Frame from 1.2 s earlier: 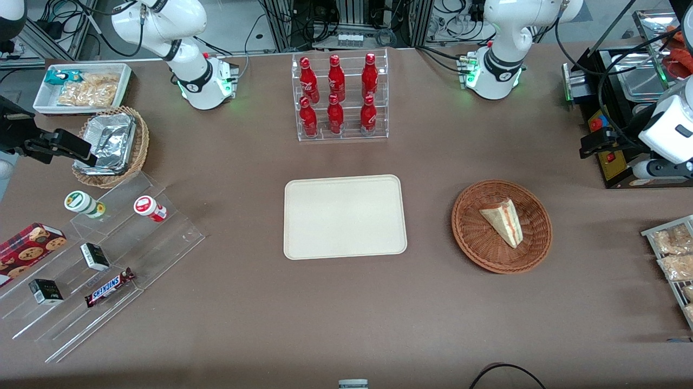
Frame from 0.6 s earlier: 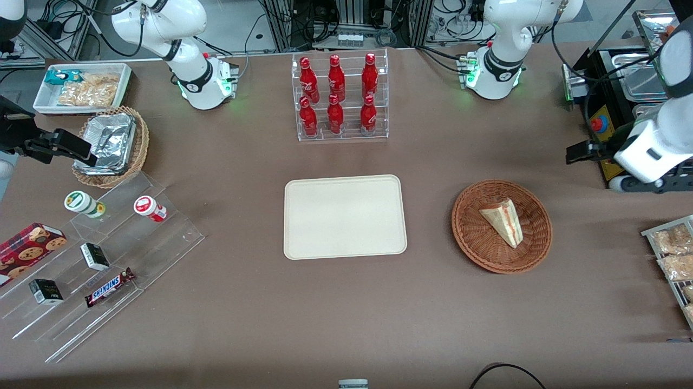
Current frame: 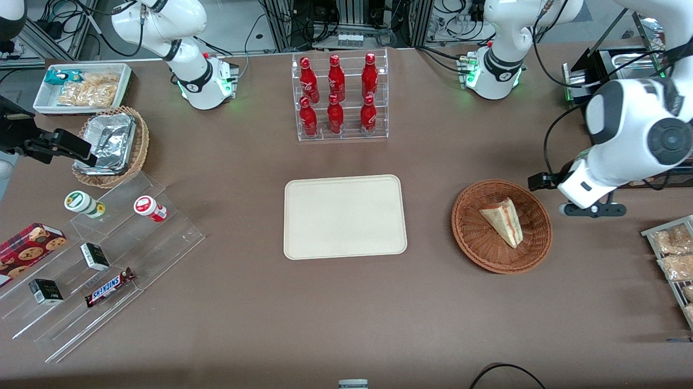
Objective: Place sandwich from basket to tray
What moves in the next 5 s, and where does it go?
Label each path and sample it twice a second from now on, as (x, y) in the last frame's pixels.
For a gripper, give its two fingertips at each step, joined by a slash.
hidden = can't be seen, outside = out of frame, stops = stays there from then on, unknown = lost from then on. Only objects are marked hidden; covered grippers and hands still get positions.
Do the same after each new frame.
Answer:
wrapped triangular sandwich: (504, 221) (504, 221) (504, 221) (504, 221) (504, 222) (506, 223) (500, 223) (467, 219) (411, 215) (366, 210) (356, 211)
gripper: (532, 188)/(566, 187) (511, 198)/(541, 191) (503, 209)/(528, 195) (501, 216)/(522, 199) (497, 219)/(517, 201) (498, 216)/(510, 204) (506, 213)/(510, 210) (468, 200)/(472, 199) (409, 196)/(414, 195) (362, 194)/(366, 193) (349, 193)/(354, 191)

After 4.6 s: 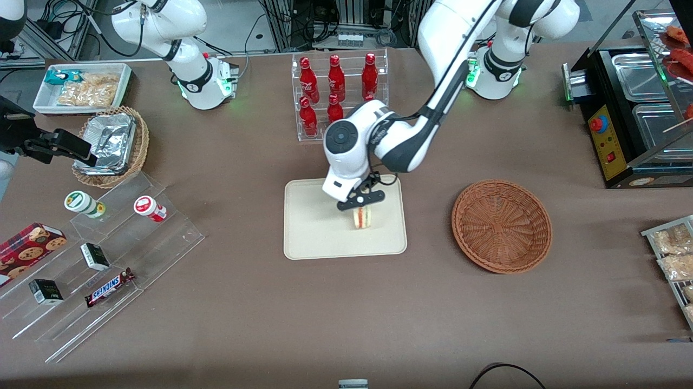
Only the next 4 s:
gripper: (358, 193)/(362, 192) (349, 193)/(353, 192) (347, 200)/(351, 198) (342, 203)/(353, 200) (332, 201)/(361, 191) (360, 208)/(390, 194) (415, 215)/(448, 203) (461, 204)/(496, 195) (505, 181)/(544, 177)

